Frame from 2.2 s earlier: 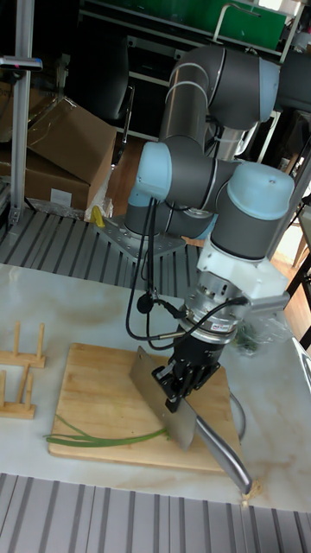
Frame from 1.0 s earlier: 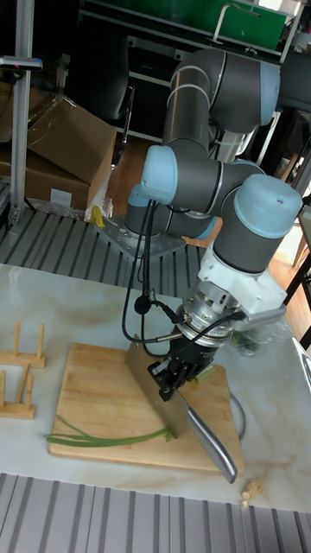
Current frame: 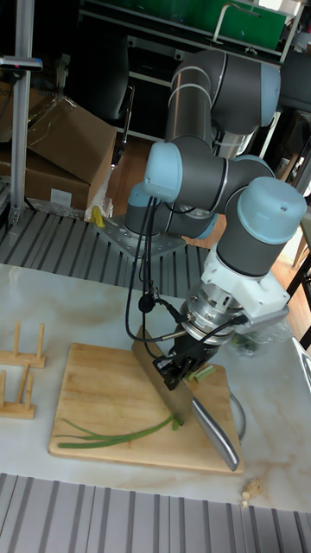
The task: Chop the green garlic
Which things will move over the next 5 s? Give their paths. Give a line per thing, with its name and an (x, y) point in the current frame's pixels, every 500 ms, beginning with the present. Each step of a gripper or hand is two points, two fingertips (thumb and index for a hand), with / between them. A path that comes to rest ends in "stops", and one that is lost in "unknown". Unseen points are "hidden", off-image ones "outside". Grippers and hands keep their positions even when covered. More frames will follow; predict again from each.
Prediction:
steel cleaver: (178, 396) (183, 392) (190, 387) (189, 389) (182, 397) (176, 405) (171, 411) (174, 409) (177, 406) (177, 401) (181, 395)
green garlic stalk: (121, 436) (124, 435) (126, 434) (127, 433) (127, 433) (127, 433) (128, 433) (133, 431) (137, 429) stops
small green garlic piece: (175, 425) (177, 422) (180, 420) (181, 418) hidden hidden hidden hidden hidden hidden hidden
black two-finger gripper: (170, 388)/(173, 386) (175, 385)/(179, 382) (182, 380)/(186, 378) (181, 382)/(184, 380) (174, 390)/(177, 387) (166, 398)/(170, 396) (161, 404)/(164, 402) (164, 401)/(168, 399) (167, 398)/(171, 395) (169, 393)/(172, 390) (172, 387)/(176, 385)

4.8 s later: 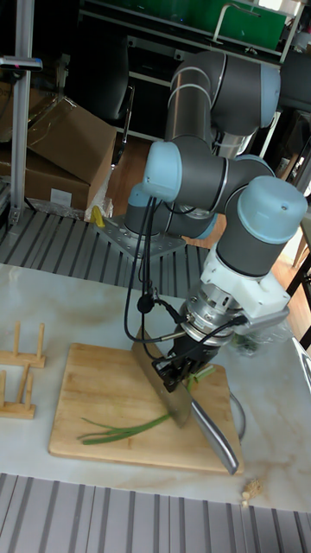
steel cleaver: (177, 398) (186, 389) (195, 379) (202, 382) (206, 385) (206, 383) (206, 380) (205, 383) (203, 388) (202, 392) (203, 391)
black two-finger gripper: (169, 391)/(173, 388) (177, 382)/(180, 380) (185, 373)/(188, 371) (192, 377)/(195, 375) (196, 381)/(199, 378) (196, 378)/(199, 376) (196, 376)/(199, 374) (195, 379)/(198, 376) (193, 385)/(196, 382) (191, 390)/(194, 387) (192, 389)/(195, 386)

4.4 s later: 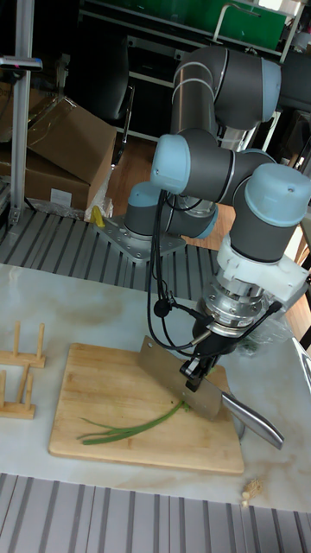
green garlic stalk: (137, 428) (137, 428) (137, 428) (137, 428) (137, 428) (137, 428) (138, 428) (139, 430) (140, 433) (141, 435) (142, 436)

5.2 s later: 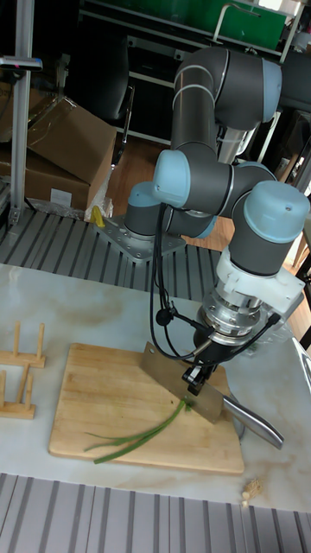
steel cleaver: (203, 397) (203, 397) (202, 396) (199, 395) (196, 393) (193, 389) (193, 390) (196, 392) (201, 393) (203, 394) (204, 394)
green garlic stalk: (142, 437) (142, 437) (142, 438) (140, 440) (138, 442) (136, 444) stops
small green garlic piece: (189, 407) (189, 406) (188, 406) (185, 405) (182, 404) (178, 403) (178, 403) (181, 404) (186, 407) stops
black two-finger gripper: (193, 394)/(196, 391) (193, 394)/(196, 391) (193, 393)/(196, 390) (190, 392)/(193, 389) (187, 389)/(190, 386) (184, 386)/(187, 383) (183, 387)/(186, 384) (187, 389)/(190, 386) (191, 390)/(194, 387) (194, 391)/(196, 388) (194, 391)/(197, 388)

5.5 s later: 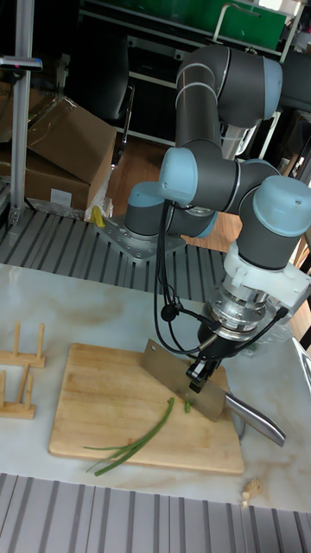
steel cleaver: (205, 394) (205, 395) (205, 396) (204, 397) (202, 397) (202, 396) (196, 393) (190, 389) (192, 379) (195, 369) (198, 359)
small green garlic piece: (188, 408) (188, 408) (188, 409) (187, 409) (185, 408) (185, 408) (182, 409) (180, 411) stops
black two-finger gripper: (195, 391)/(198, 388) (195, 392)/(198, 389) (195, 393)/(198, 390) (195, 393)/(197, 391) (193, 393)/(196, 390) (192, 393)/(195, 390) (186, 389)/(189, 386) (180, 386)/(183, 383) (182, 376)/(185, 373) (185, 365)/(188, 363) (187, 355)/(190, 352)

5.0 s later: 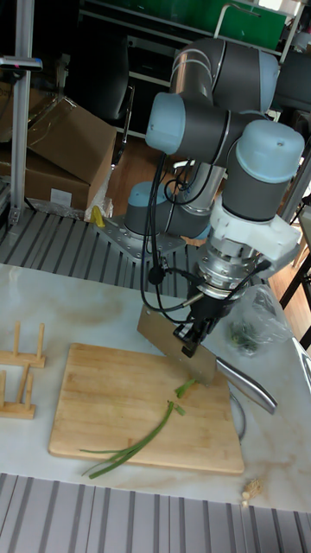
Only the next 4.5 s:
steel cleaver: (198, 359) (195, 366) (189, 376) (180, 389) (176, 395) (175, 399) (171, 402) (167, 406) (163, 410) (159, 410)
black two-finger gripper: (187, 355)/(190, 352) (183, 362)/(186, 359) (177, 371)/(180, 368) (167, 384)/(171, 381) (164, 389)/(167, 387) (162, 393)/(165, 391) (159, 397)/(162, 394) (155, 401)/(158, 398) (151, 405)/(154, 402) (147, 404)/(151, 402)
human hand: outside outside outside (49, 96)/(46, 99) (53, 97)/(53, 99) (59, 97)/(62, 100) (79, 98)/(82, 100) (108, 99)/(111, 102) (138, 100)/(140, 103) (147, 98)/(149, 101)

